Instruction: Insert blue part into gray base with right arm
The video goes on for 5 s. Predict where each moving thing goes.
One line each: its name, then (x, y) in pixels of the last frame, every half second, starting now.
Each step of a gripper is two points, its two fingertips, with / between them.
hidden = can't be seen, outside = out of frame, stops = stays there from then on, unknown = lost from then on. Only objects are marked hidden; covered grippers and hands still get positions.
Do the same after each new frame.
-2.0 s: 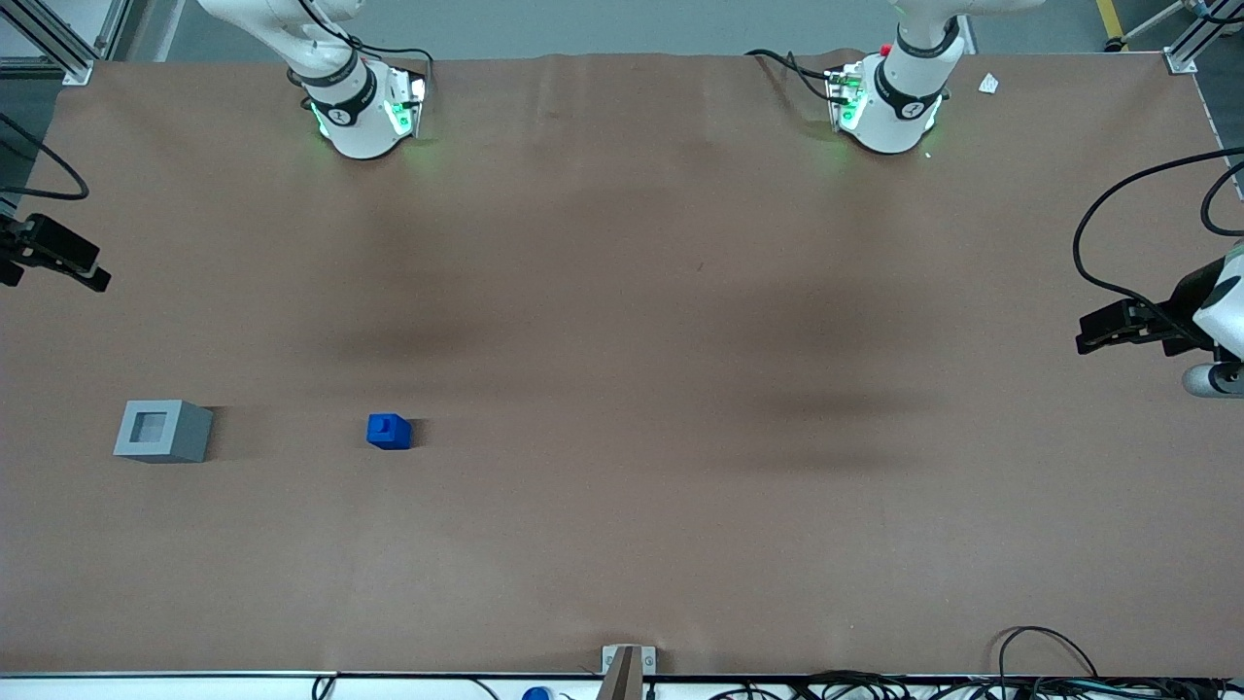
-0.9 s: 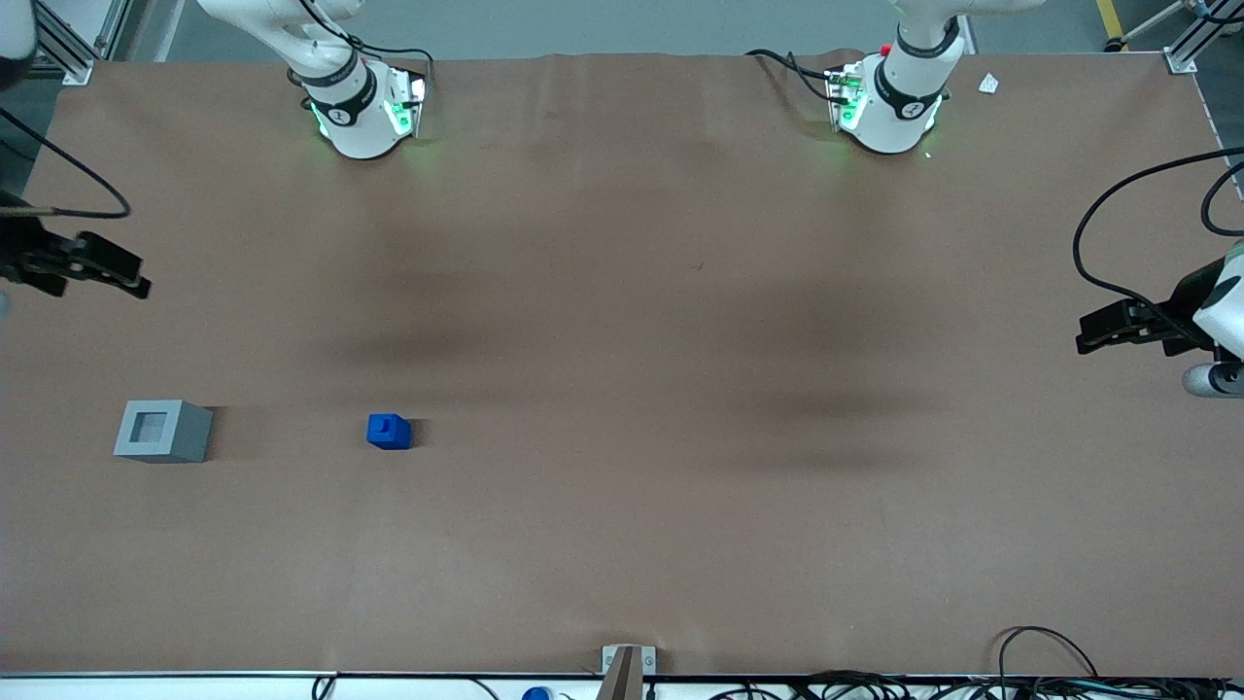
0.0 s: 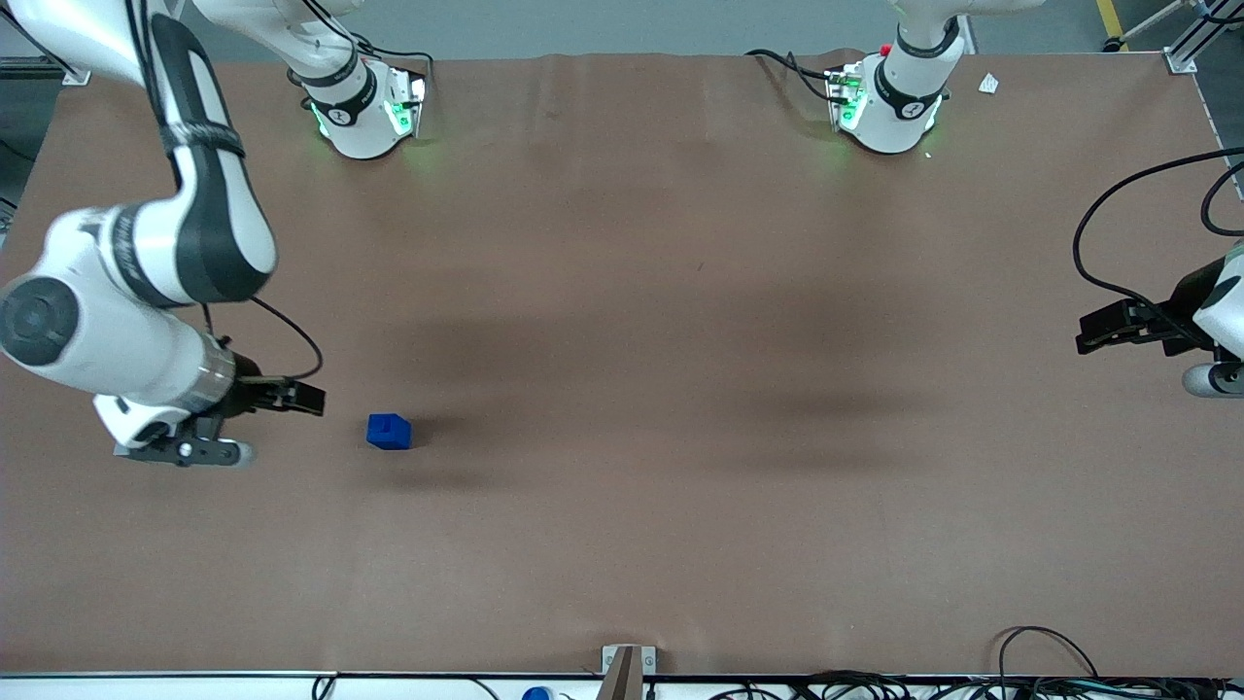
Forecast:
blue part: (389, 432) (389, 432) (389, 432) (389, 432) (389, 432) (380, 439) (338, 447) (256, 447) (186, 436) (153, 430) (138, 428)
gripper: (260, 406)/(321, 409) (323, 437)/(379, 440) (345, 436)/(397, 439) (355, 431)/(405, 434) (364, 431)/(402, 434) (368, 433)/(396, 435) (314, 451)/(343, 456) (236, 451)/(266, 456) (152, 438)/(181, 443) (96, 423)/(127, 424) (83, 423)/(114, 422)

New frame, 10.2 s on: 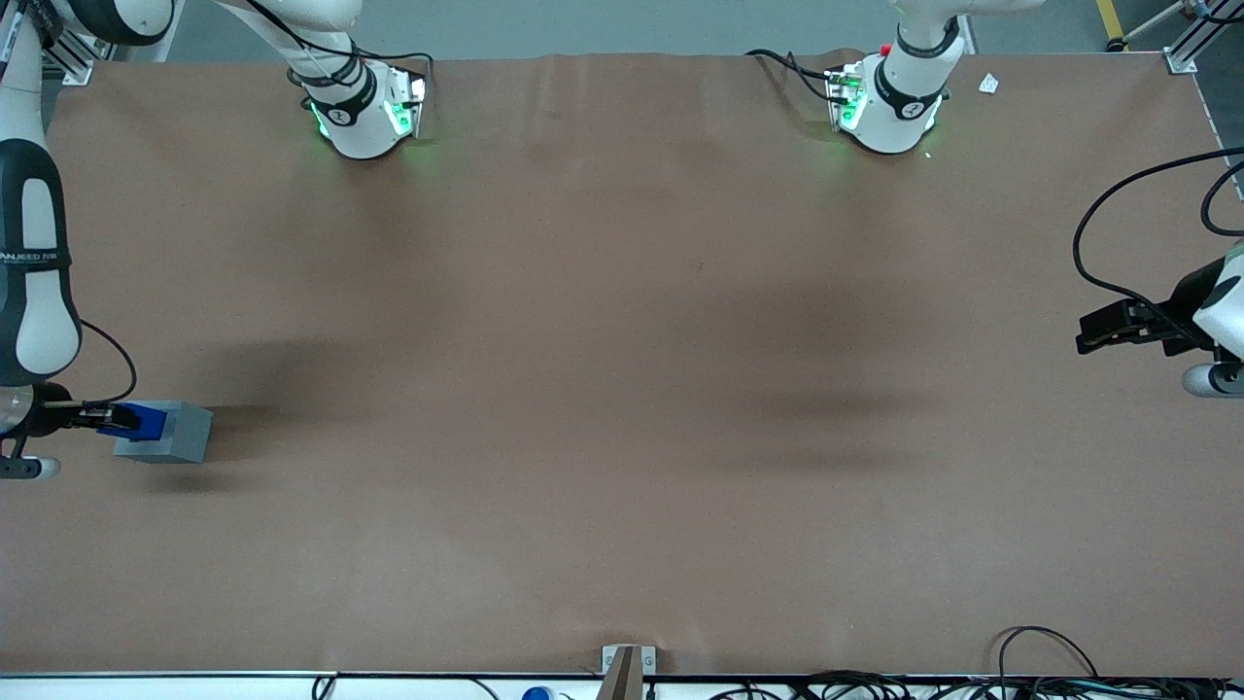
gripper: (108, 424)/(138, 424) (108, 426)/(138, 426) (109, 428)/(139, 428) (109, 429)/(139, 429) (109, 429)/(139, 429) (109, 429)/(139, 429) (113, 432)/(143, 432) (106, 433)/(148, 433) (77, 437)/(136, 436) (68, 422)/(133, 421) (104, 366)/(174, 364)

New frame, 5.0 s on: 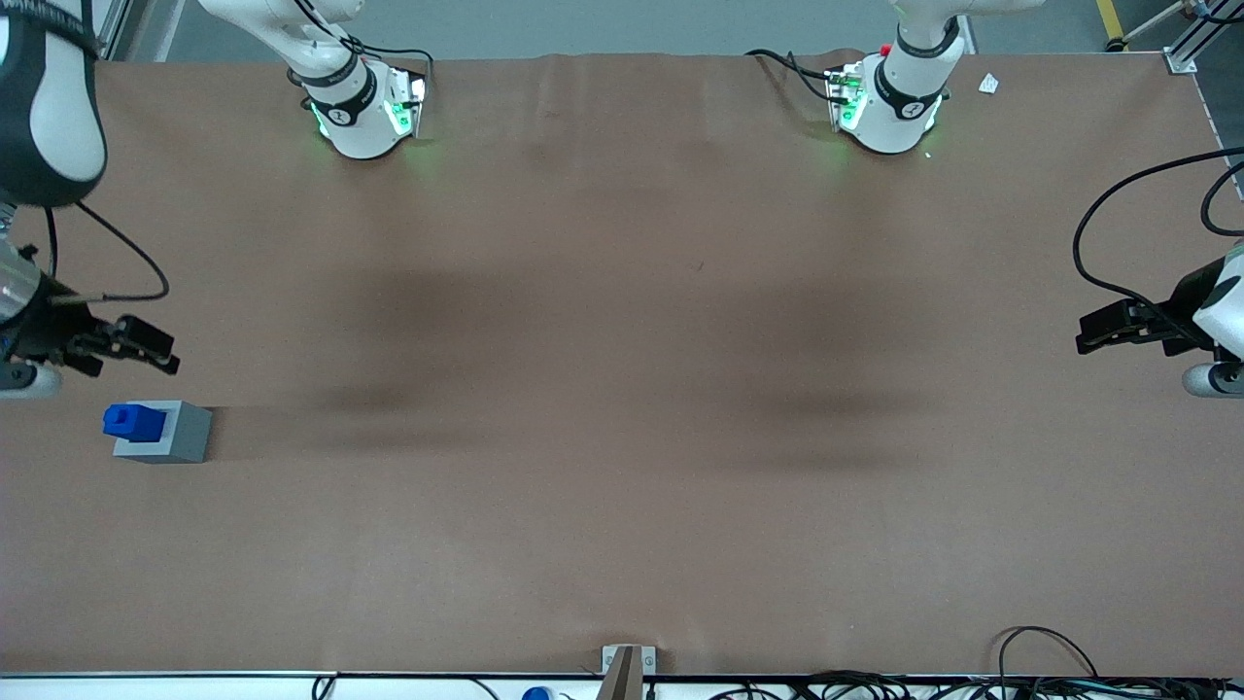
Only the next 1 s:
gripper: (104, 371)/(174, 369) (74, 286)/(148, 284) (62, 264)/(138, 262)

